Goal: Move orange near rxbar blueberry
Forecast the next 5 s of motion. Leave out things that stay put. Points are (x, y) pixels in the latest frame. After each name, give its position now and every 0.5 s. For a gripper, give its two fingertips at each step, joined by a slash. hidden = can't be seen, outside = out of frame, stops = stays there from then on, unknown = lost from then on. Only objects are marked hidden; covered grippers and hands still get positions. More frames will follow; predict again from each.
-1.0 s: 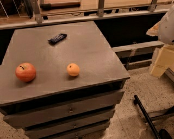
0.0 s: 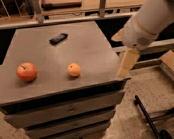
orange: (74, 70) (73, 70) (73, 70) (73, 70) (73, 70) (73, 70) (73, 70) (72, 68) (70, 62) (68, 45) (67, 31)
robot gripper: (119, 79)/(111, 39) (94, 81)/(84, 45) (78, 83)/(68, 49) (77, 83)/(67, 50) (76, 84)/(67, 53) (75, 84)/(68, 57) (73, 81)/(67, 61) (70, 76)/(66, 63) (68, 70)/(64, 57) (65, 54)/(62, 40) (62, 40)/(61, 27)

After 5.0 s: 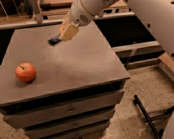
orange: (67, 31) (69, 30) (72, 29) (74, 26) (72, 27) (68, 29) (66, 33) (66, 36) (67, 38) stops
robot gripper: (62, 40)/(61, 27) (65, 38)/(65, 25) (67, 36)/(68, 23) (67, 31)/(69, 21) (65, 31)/(68, 22) (61, 33)/(66, 24) (59, 36)/(64, 28) (60, 38)/(64, 31) (61, 40)/(64, 33) (57, 44)/(67, 30) (59, 46)/(72, 27)

